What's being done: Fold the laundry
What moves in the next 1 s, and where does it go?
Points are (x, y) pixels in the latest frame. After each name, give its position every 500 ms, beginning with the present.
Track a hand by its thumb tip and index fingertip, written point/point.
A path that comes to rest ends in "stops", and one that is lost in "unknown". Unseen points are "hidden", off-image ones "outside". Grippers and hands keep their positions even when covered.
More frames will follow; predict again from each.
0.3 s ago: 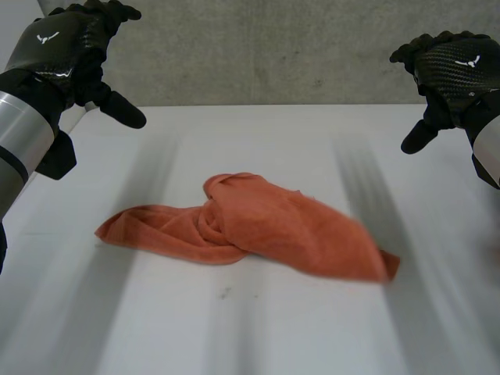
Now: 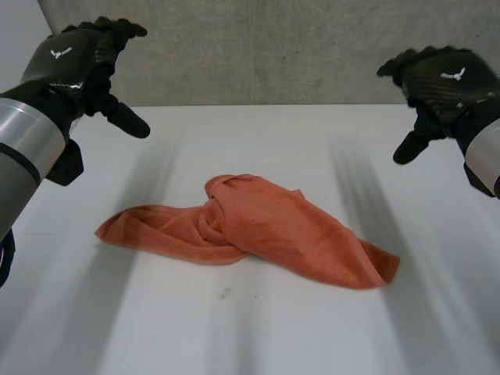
orange towel: (256, 232) (256, 232) (238, 156)
left robot hand: (147, 133)/(146, 32) (140, 255)/(158, 191) (133, 179)/(137, 162)
right robot hand: (397, 160)/(378, 73) (287, 240)/(264, 175) (280, 109)/(273, 84)

